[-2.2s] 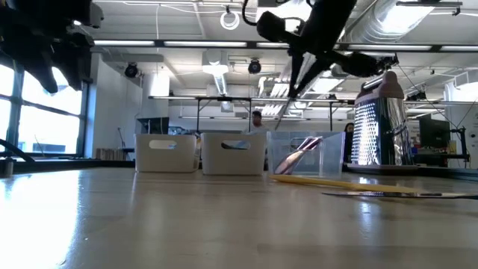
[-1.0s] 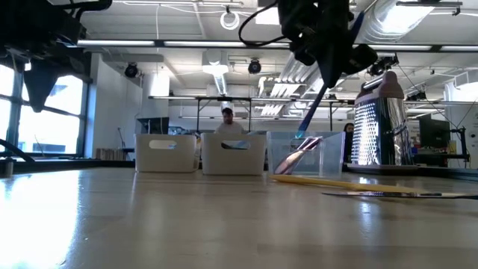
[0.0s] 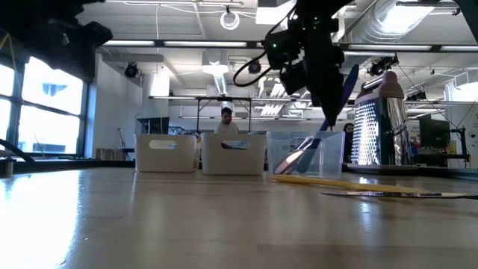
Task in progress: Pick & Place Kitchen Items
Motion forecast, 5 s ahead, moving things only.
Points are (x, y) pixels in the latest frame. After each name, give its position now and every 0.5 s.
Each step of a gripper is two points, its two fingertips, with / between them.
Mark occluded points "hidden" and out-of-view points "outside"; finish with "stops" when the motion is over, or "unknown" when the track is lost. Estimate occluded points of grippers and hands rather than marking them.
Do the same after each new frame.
iridescent blue table knife: (329, 120) (322, 116) (308, 125) (302, 134) (285, 140) (282, 153) stops
shiny pinkish table knife: (298, 155) (297, 155) (297, 155) (294, 155) (287, 155) stops
clear plastic bin: (305, 154) (303, 154) (304, 154) (302, 154) (285, 154) stops
white plastic bin: (233, 154) (233, 154) (233, 154) (232, 154) (219, 154) stops
robot's left gripper: (90, 62)/(56, 50) (133, 37)/(106, 29) (143, 26)/(119, 13) (143, 27)/(119, 14) (143, 27)/(119, 14) (141, 28)/(118, 15) (141, 28)/(118, 15) (142, 29)/(119, 17) (144, 48)/(119, 39) (109, 48)/(57, 18) (114, 44)/(64, 15)
robot's right gripper: (336, 123)/(336, 123) (334, 117)/(334, 117) (320, 120)/(320, 120) (310, 133)/(309, 133) (289, 135)/(288, 135) (294, 136)/(293, 135) (293, 136)/(290, 135) (295, 130)/(288, 124) (293, 71)/(288, 60) outside/(332, 7) (348, 76)/(361, 89)

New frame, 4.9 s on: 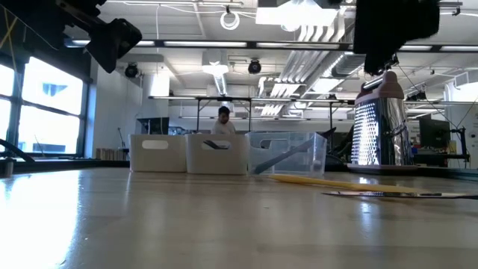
yellow spatula: (348, 185) (348, 185) (348, 185) (349, 184) (353, 178) (359, 164) (364, 150) hidden hidden hidden (267, 4)
robot's left gripper: (112, 47)/(61, 17) (119, 41)/(68, 12) (123, 38)/(71, 11) (128, 36)/(77, 11) (127, 37)/(77, 12) (127, 37)/(77, 12) (156, 47)/(129, 38) outside outside outside outside
robot's right gripper: (355, 51)/(364, 67) (362, 126)/(378, 133) (364, 182)/(377, 181) (370, 206)/(382, 203) (381, 209)/(383, 208) (378, 200)/(378, 200) (378, 154)/(378, 154) (314, 35)/(314, 35) outside outside outside

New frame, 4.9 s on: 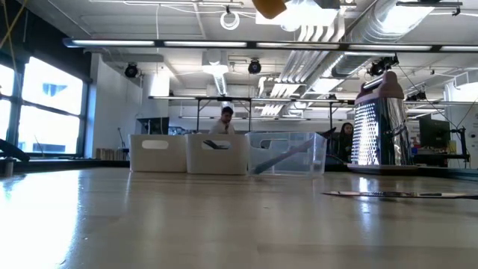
yellow spatula: (267, 4) (263, 6) (258, 10) (214, 31) (164, 64) (168, 104) (169, 132) (167, 142) (169, 148) stops
robot's left gripper: outside outside outside outside (175, 43)/(176, 43) (182, 96)/(183, 95) (181, 120)/(182, 120) (179, 127)/(182, 126) (174, 124)/(182, 118) (165, 93)/(174, 86) (162, 59)/(170, 50)
robot's right gripper: outside outside (252, 0)/(255, 2) outside (308, 9)/(320, 4) (312, 39)/(323, 32) (317, 52)/(327, 44) (317, 52)/(327, 44) (319, 58)/(327, 50) (367, 68)/(361, 74) (445, 18)/(418, 51)

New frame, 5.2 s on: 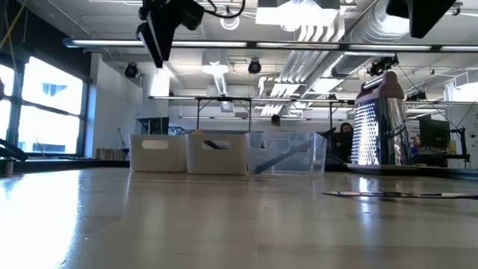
silver table knife: (411, 195) (411, 195) (411, 195) (411, 195) (411, 195) (407, 200) (410, 197) (410, 197) (415, 133) (420, 70) (376, 23)
robot's left gripper: (161, 54)/(168, 46) (134, 26)/(135, 18) outside outside outside outside outside outside outside outside outside
robot's right gripper: outside/(417, 36) outside outside outside outside outside outside outside outside (476, 110)/(473, 110) (362, 25)/(362, 25)

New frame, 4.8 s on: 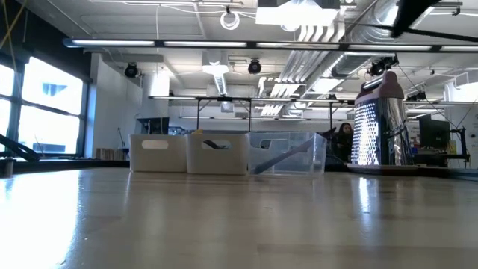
silver table knife: (423, 32) (350, 14) (333, 17) (317, 44) (319, 81) (312, 108) (299, 128) (288, 144) (283, 156) stops
robot's left gripper: outside outside (183, 25)/(173, 21) (164, 45)/(162, 48) (159, 50)/(159, 53) (159, 50)/(159, 53) (159, 51)/(158, 53) (159, 51)/(158, 53) (159, 51)/(158, 53) (151, 52)/(153, 49) (178, 32)/(187, 21)
robot's right gripper: (400, 41)/(399, 42) (337, 17)/(337, 16) (331, 13)/(331, 11) (325, 46)/(324, 45) (320, 84)/(319, 83) (332, 102)/(330, 101) (311, 112)/(309, 111) (304, 130)/(302, 129) (307, 135)/(296, 128) (311, 76)/(296, 60) outside

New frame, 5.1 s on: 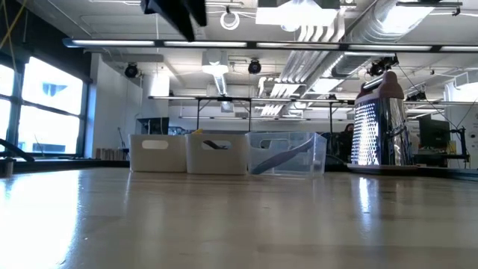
robot's left gripper: (190, 25)/(201, 11) (317, 18)/outside (364, 100)/(445, 54) (360, 100)/(435, 60) (337, 106)/(402, 73) (346, 94)/(426, 44) (339, 96)/(412, 54) (334, 99)/(404, 61) (335, 99)/(405, 60) (341, 95)/(415, 51) (363, 58)/(440, 7)

